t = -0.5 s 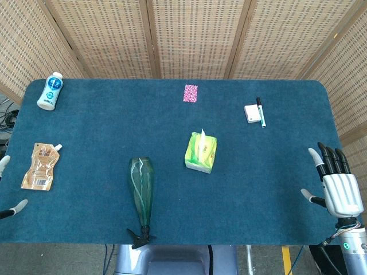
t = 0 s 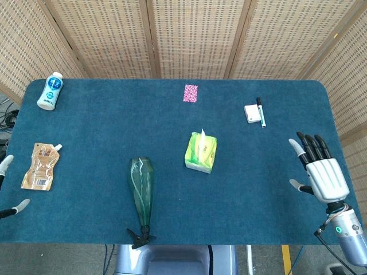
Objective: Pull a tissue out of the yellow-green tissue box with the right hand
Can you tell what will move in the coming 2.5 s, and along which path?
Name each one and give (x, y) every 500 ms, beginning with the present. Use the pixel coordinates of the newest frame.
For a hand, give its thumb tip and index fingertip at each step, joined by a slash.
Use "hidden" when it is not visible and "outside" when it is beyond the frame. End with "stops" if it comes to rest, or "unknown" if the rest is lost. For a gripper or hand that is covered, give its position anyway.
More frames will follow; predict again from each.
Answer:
white tissue: (202, 144) (202, 144) hidden hidden (201, 149) (201, 114)
left robot hand: (29, 200)/(13, 156) (30, 195)/(13, 150) (28, 192)/(11, 148) (27, 191)/(9, 147) (28, 191)/(11, 148) (29, 193)/(12, 149)
right robot hand: (290, 180)/(290, 140) (245, 161)/(219, 137) (204, 153)/(192, 145) (201, 149)/(197, 147) (199, 148)/(194, 145) (210, 99)/(206, 89)

